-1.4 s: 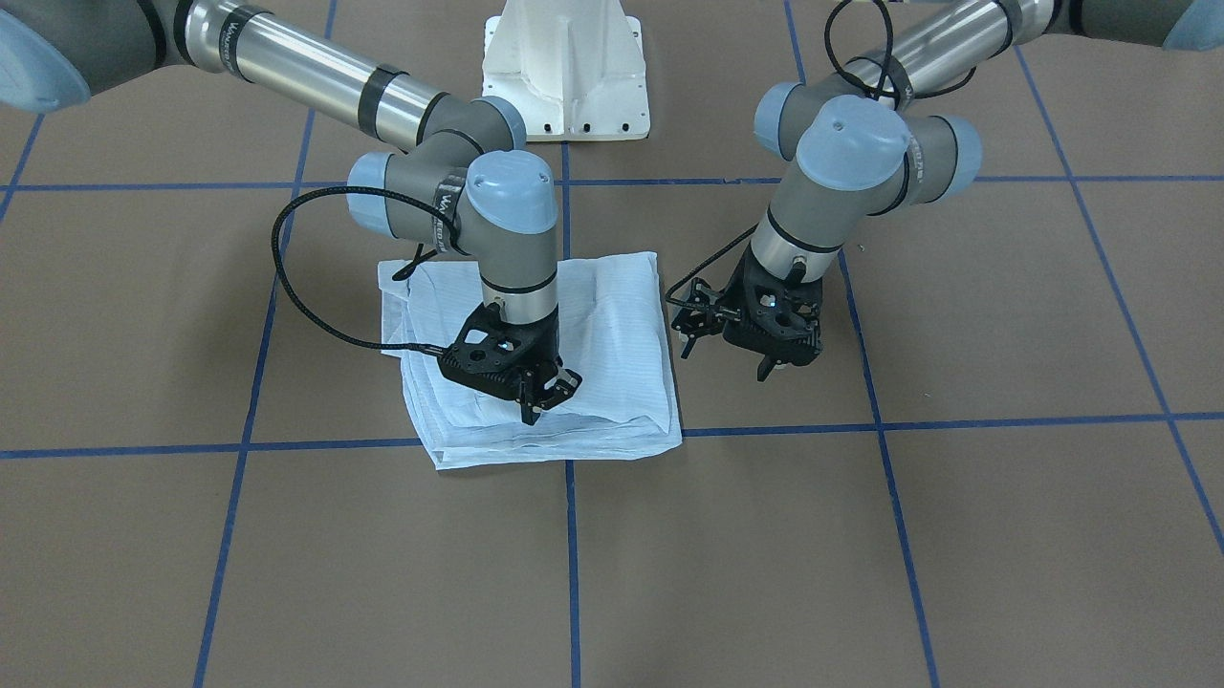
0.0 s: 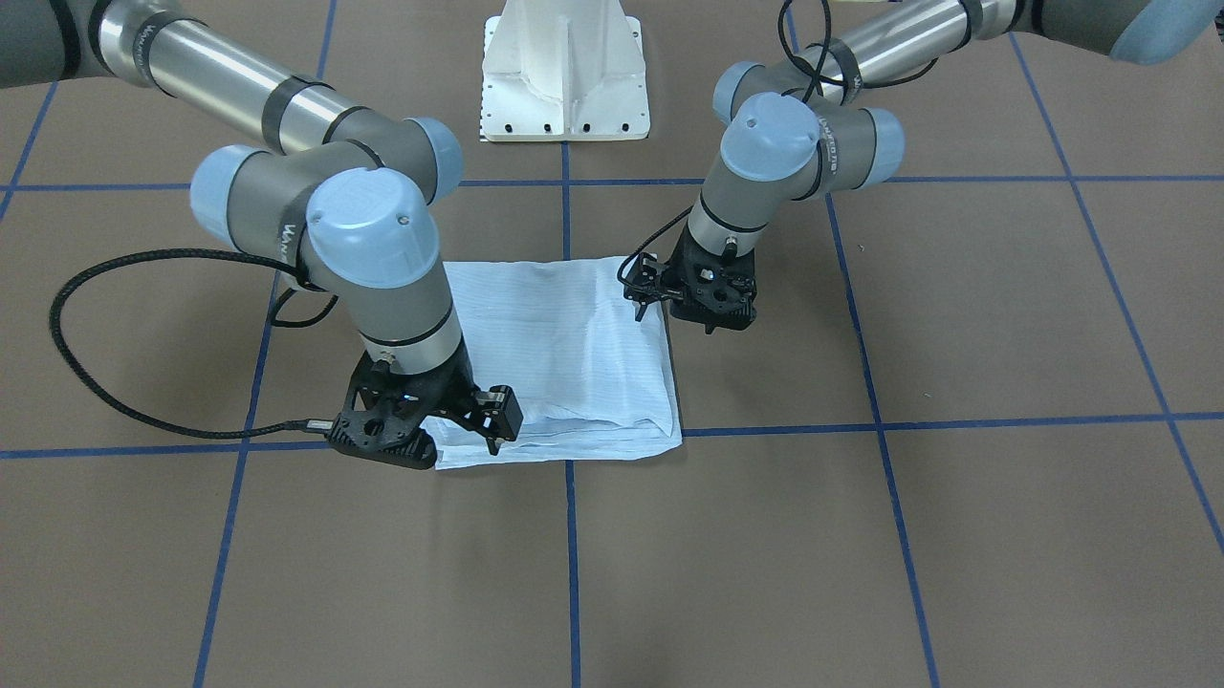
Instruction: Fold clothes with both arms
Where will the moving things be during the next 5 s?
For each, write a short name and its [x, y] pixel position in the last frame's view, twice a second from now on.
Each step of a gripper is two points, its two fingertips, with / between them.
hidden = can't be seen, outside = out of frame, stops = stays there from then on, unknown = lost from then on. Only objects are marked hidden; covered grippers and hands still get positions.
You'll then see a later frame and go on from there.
robot's left gripper: [706, 331]/[642, 319] [695, 315]/[634, 305] [702, 310]/[642, 300] [712, 301]/[652, 289] [703, 277]/[640, 261] [771, 267]/[699, 246] [944, 270]/[864, 243] [1157, 268]/[1064, 242] outside/[1197, 232] outside outside
robot's right gripper: [493, 447]/[416, 432] [450, 447]/[371, 434] [448, 446]/[369, 434] [447, 446]/[368, 434] [439, 447]/[359, 436] [301, 453]/[215, 454] [75, 421]/outside outside outside outside outside

